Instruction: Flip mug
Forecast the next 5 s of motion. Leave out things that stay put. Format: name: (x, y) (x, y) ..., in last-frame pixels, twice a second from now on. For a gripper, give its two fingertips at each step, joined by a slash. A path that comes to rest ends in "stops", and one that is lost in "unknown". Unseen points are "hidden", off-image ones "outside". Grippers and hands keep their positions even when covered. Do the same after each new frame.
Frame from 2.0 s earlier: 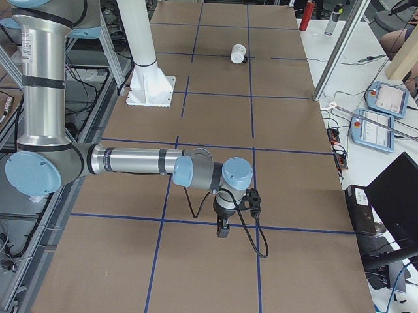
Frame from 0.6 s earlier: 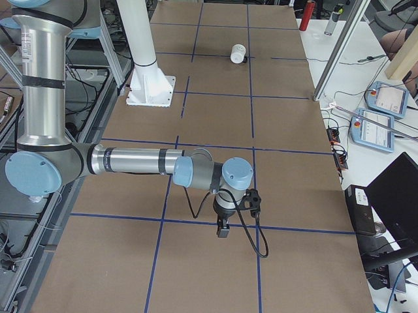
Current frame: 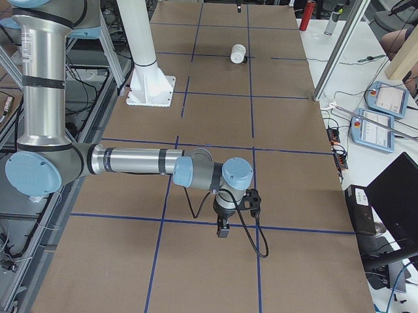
robot's left gripper: (236, 15)/(236, 15) (241, 29)/(244, 28) (242, 35)/(247, 30) (241, 40)/(244, 35) (239, 43)/(240, 39) (238, 46)/(238, 41) (236, 51)/(236, 45) (235, 54)/(236, 48) (235, 54)/(235, 52) (234, 52)/(234, 51) (236, 49)/(236, 48)

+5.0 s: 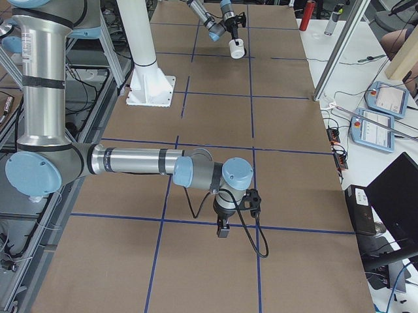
white mug: (237, 49) (245, 57) (248, 66) (239, 77) (239, 81) (239, 83) (237, 85) (236, 87) stops
robot's left gripper: (237, 49)/(237, 48) (247, 57)/(247, 57) (250, 74)/(251, 74) (240, 83)/(240, 84) (237, 88)/(237, 88) (236, 91)/(236, 92) (234, 93)/(234, 94) (234, 95)/(234, 96) (233, 96)/(233, 96) (232, 96)/(232, 96) (232, 92)/(233, 99)

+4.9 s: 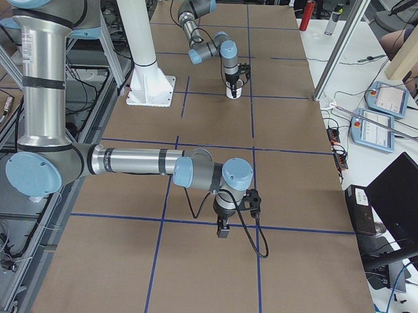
robot's left gripper: (232, 93)/(232, 99) (236, 80)/(236, 90) (248, 57)/(248, 67) (256, 26)/(254, 35) outside/(246, 3) outside outside outside outside outside outside

